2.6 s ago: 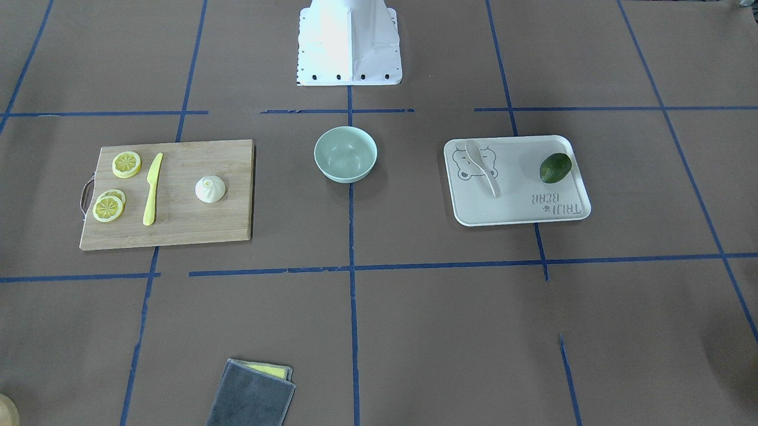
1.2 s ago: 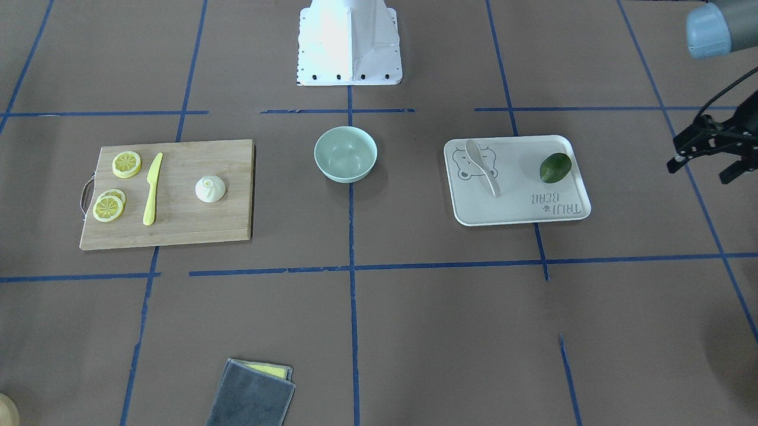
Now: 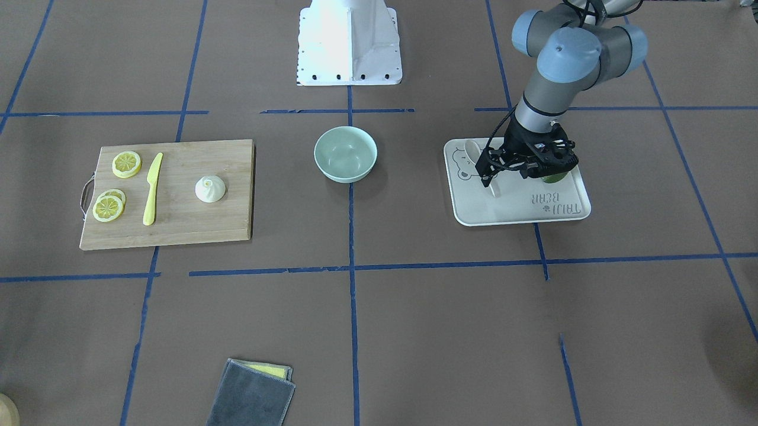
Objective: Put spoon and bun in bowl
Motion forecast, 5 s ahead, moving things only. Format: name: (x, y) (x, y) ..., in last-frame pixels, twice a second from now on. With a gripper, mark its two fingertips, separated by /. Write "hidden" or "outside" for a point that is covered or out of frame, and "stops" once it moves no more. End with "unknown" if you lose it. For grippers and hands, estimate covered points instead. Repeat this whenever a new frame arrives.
white spoon: (481, 164) (481, 164) (481, 164) (481, 164) (480, 166) (470, 167) (459, 169) (448, 170) (429, 174) (408, 177) (387, 181)
robot's left gripper: (516, 176)/(481, 184) (503, 179)/(473, 187) (499, 181)/(473, 188) (497, 181)/(474, 187) (490, 182)/(484, 183) (493, 174)/(487, 176) (484, 185)/(477, 187) (458, 195)/(451, 198) (430, 198)/(424, 201) (416, 196)/(410, 199) (403, 202)/(396, 204)
robot's right gripper: outside outside outside outside (16, 171)/outside (66, 178)/(15, 181) (152, 197)/(105, 197) (210, 194)/(167, 194) (227, 190)/(184, 191) (227, 191)/(189, 191) (214, 192)/(207, 192)

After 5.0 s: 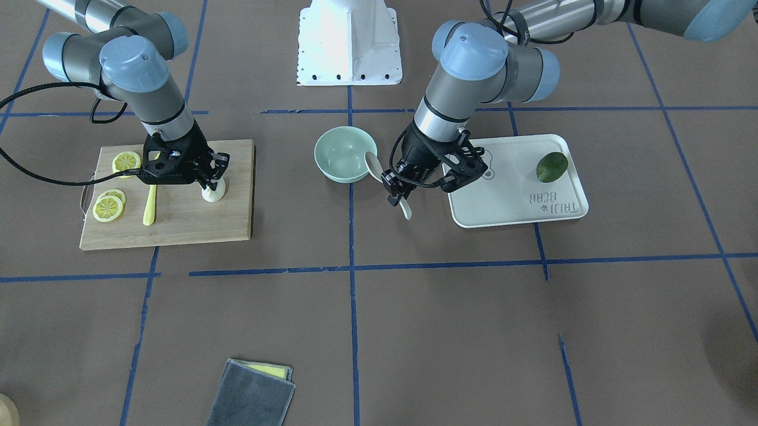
white spoon: (386, 181) (368, 172) (352, 163) (351, 164) (350, 164) stops
white bun: (212, 189) (210, 192) (210, 193) (235, 187) (260, 180) (287, 171) (314, 161) (341, 150) (351, 148) stops
robot's left gripper: (401, 202)/(394, 205) (376, 196)/(369, 198) (364, 184)/(358, 186) (369, 175)/(348, 182) (409, 170)/(372, 178) (501, 191)/(456, 196) (590, 208)/(540, 212) (666, 212)/(610, 211) outside/(711, 199) outside outside
robot's right gripper: (214, 192)/(207, 192) (210, 192)/(204, 192) (208, 195)/(204, 195) (217, 195)/(213, 195) (248, 187)/(244, 187) (310, 155)/(306, 156) (342, 136)/(339, 137) (358, 129)/(329, 136) (338, 136)/(296, 143) (244, 153)/(195, 160) (133, 173)/(78, 182)

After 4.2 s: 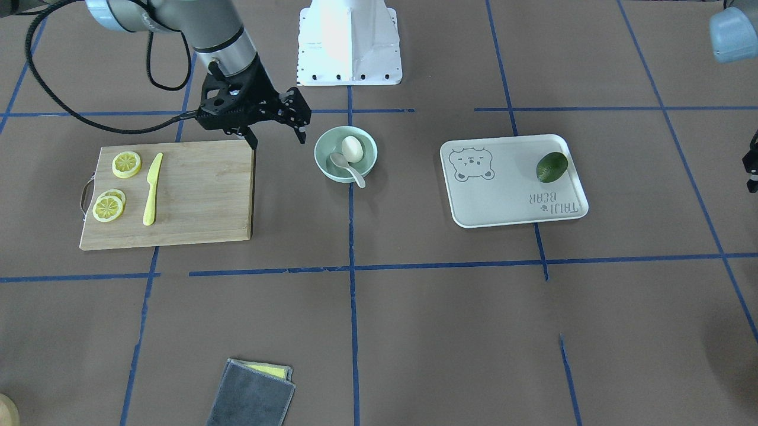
robot's left gripper: outside/(750, 189) outside outside outside outside outside outside outside stops
robot's right gripper: (303, 141)/(258, 148) (198, 162)/(146, 170) (78, 180)/(22, 191) outside outside outside outside stops

